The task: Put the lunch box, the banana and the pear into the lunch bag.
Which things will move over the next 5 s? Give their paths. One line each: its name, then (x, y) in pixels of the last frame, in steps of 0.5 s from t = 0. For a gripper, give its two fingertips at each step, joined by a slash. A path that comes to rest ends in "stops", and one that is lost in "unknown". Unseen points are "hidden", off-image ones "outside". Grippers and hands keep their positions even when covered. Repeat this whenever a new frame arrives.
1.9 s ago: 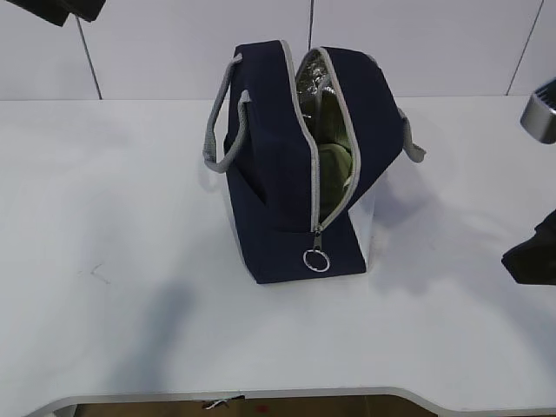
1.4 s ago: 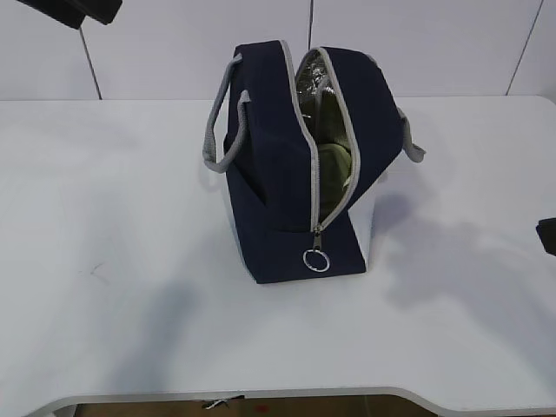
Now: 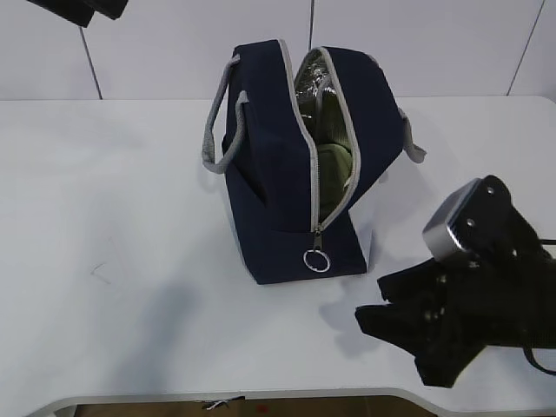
robot's left gripper: (92, 15)/(121, 8) (92, 15)/(121, 8) (92, 15)/(121, 8) (92, 15)/(121, 8) (94, 15)/(119, 8) (129, 21)/(155, 15) (128, 20)/(154, 14) (128, 20)/(154, 14) (128, 19)/(153, 13) (126, 54)/(152, 49) (124, 75)/(150, 71)
robot's right gripper: (355, 329)/(375, 297) (320, 304)/(340, 275) (309, 297)/(329, 270) (298, 293)/(316, 269) (303, 285)/(311, 275) (307, 281)/(308, 280) (306, 281)/(308, 279) (304, 281)/(308, 276) (308, 276)/(309, 275) (304, 266)/(305, 266) (312, 249)/(313, 249)

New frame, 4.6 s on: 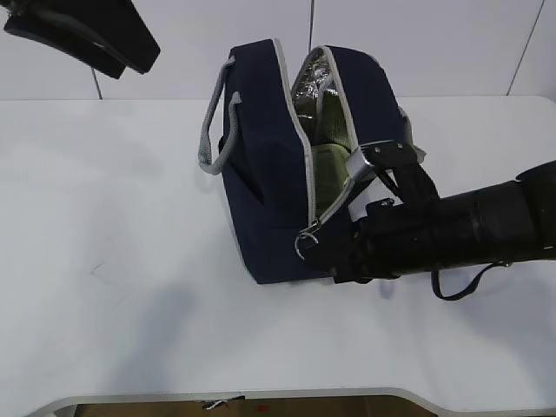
navy lunch bag: (302, 160) (301, 159) (298, 157) (295, 148) (290, 143) (283, 142) (277, 141) (273, 149) (261, 157) (243, 169) (237, 183)
robot's left gripper: (126, 69)/(151, 65) (124, 75)/(150, 71) (124, 80)/(149, 77) (141, 204)/(165, 211) (181, 193)/(216, 204) (223, 166)/(256, 180) (236, 162)/(237, 163) (214, 179)/(214, 179) (191, 192)/(191, 192) (162, 195)/(163, 196) (151, 147)/(181, 170)
robot's right gripper: (304, 262)/(305, 261) (316, 243)/(317, 243) (314, 167)/(315, 166) (307, 78)/(308, 77) (288, 65)/(289, 65) (278, 61)/(279, 61) (274, 40)/(275, 40) (281, 35)/(282, 35) (273, 31)/(274, 31) (243, 45)/(244, 45) (235, 63)/(236, 63)

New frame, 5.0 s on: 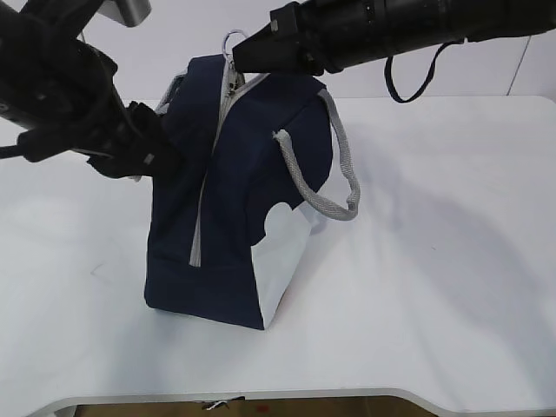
navy lunch bag: (236, 184) (226, 186) (194, 196) (185, 202) (179, 209) (169, 214) (168, 213) (167, 207) (166, 201) stops
robot's left gripper: (152, 144)/(182, 166) (169, 156)/(171, 158) (121, 146)/(122, 147) (102, 157)/(103, 158) (97, 148)/(104, 155) (61, 35)/(95, 46) (128, 77)/(156, 76) (157, 123)/(173, 123) (159, 102)/(160, 102) (156, 94)/(157, 94) (156, 94)/(157, 94)
robot's right gripper: (235, 63)/(236, 63) (234, 64)/(235, 64) (250, 44)/(251, 44) (276, 91)/(277, 91) (261, 91)/(262, 91) (258, 88)/(259, 88) (258, 88)/(259, 88) (258, 88)/(259, 88) (264, 88)/(265, 88) (276, 134)/(277, 134) (277, 149)/(278, 148)

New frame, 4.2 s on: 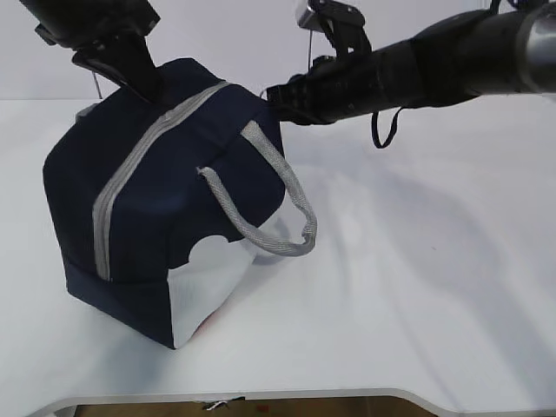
robot's left gripper: (157, 94)/(157, 95) (156, 94)/(157, 94) (156, 94)/(157, 94) (155, 95)/(157, 95) (148, 91)/(161, 92) (122, 73)/(149, 74) (79, 38)/(118, 38) outside/(4, 27) outside outside outside
robot's right gripper: (270, 113)/(271, 113) (277, 146)/(278, 145) (278, 151)/(279, 151) (279, 142)/(287, 140) (284, 119)/(298, 113) (331, 101)/(347, 94) (376, 51)/(398, 44) (437, 43)/(463, 37) (539, 102)/outside outside outside

